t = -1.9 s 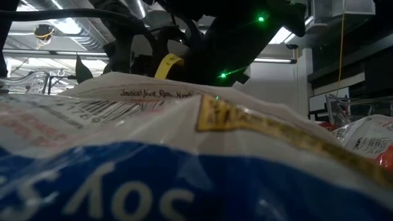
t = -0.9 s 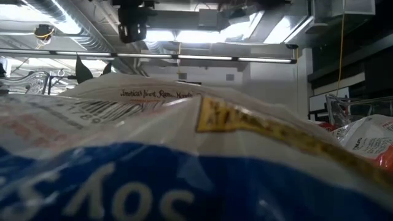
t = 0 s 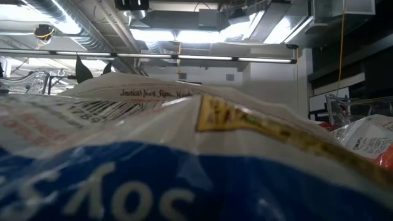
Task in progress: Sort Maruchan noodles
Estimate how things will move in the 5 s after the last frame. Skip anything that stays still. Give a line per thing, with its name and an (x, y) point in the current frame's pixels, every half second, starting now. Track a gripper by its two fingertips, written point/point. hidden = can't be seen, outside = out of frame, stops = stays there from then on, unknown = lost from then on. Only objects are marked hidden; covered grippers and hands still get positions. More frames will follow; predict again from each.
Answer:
left gripper: (122, 9)/(142, 9) (122, 5)/(142, 5) (124, 5)/(146, 4) (126, 5)/(148, 5) (128, 6)/(150, 5) (130, 7)/(152, 6) (132, 8)/(153, 7) (132, 8)/(154, 6) (132, 8)/(154, 6) outside outside

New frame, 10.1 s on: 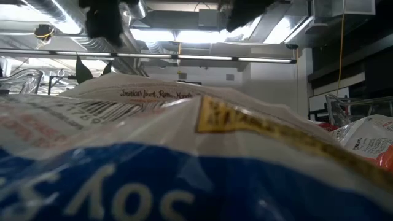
left gripper: (92, 38)/(119, 47) (83, 89)/(91, 86) (60, 114)/(80, 111) (58, 125)/(74, 122) (68, 113)/(80, 112) (77, 95)/(89, 95) outside outside (117, 54)/(132, 44) (165, 66)/(168, 45) (131, 46)/(158, 21)
right gripper: (227, 29)/(232, 31) (231, 48)/(235, 51) (232, 53)/(236, 56) (232, 54)/(237, 57) (231, 52)/(235, 55) (228, 48)/(233, 52) outside outside outside outside outside

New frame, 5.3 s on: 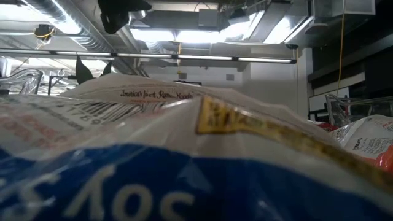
left gripper: (111, 34)/(151, 7) (106, 25)/(123, 12) (106, 24)/(125, 11) (90, 40)/(127, 21) (82, 71)/(120, 57) (89, 103)/(116, 98) (104, 107)/(130, 104) (120, 112)/(145, 111) (121, 118)/(147, 117) (114, 126)/(140, 124) (107, 132)/(135, 129)
right gripper: outside outside (290, 42)/(298, 47) (291, 35)/(299, 39) (292, 34)/(299, 38) (292, 38)/(299, 43) (291, 39)/(298, 43) (291, 39)/(297, 43) (262, 51)/(270, 56) (213, 70)/(224, 76) (175, 89)/(188, 95)

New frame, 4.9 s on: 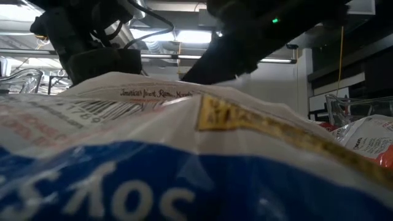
red and white ramen packet: hidden hidden hidden hidden hidden hidden hidden hidden (371, 60) (385, 52) (379, 41)
left gripper: (107, 132)/(135, 129) (106, 132)/(132, 129) (105, 132)/(130, 129) (104, 132)/(129, 129) (104, 132)/(129, 129) (87, 66)/(115, 83) (87, 51)/(121, 56) (87, 36)/(126, 30) (86, 27)/(130, 16) stops
right gripper: (175, 86)/(187, 92) (176, 101)/(191, 106) (178, 117)/(196, 120) (181, 121)/(196, 124) (184, 123)/(196, 125) (172, 107)/(181, 110) (245, 86)/(253, 94) (318, 65)/(325, 77) (362, 52)/(368, 68) outside outside

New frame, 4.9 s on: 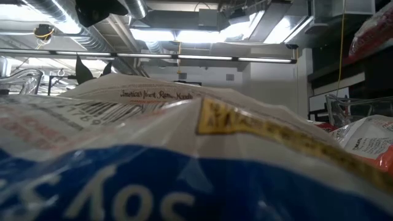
red and white ramen packet: (378, 34) (383, 71) (388, 101) hidden hidden hidden hidden hidden hidden hidden hidden
red and white ramen packet: (318, 133) (318, 133) (318, 133) (318, 133) (318, 133) (318, 133) (318, 133) (318, 133) hidden hidden (269, 80)
left gripper: (85, 27)/(127, 13) (86, 27)/(131, 15) (87, 27)/(134, 17) (88, 27)/(134, 17) (88, 27)/(134, 17) (108, 34)/(152, 16) (183, 76)/(211, 69) (200, 103)/(227, 102) (198, 118)/(221, 116) (196, 108)/(218, 105) (196, 89)/(218, 85)
right gripper: outside outside outside outside outside (322, 59)/(344, 60) (289, 62)/(308, 59) (276, 92)/(299, 102) (267, 117)/(298, 129) (261, 104)/(284, 113) (258, 75)/(265, 80)

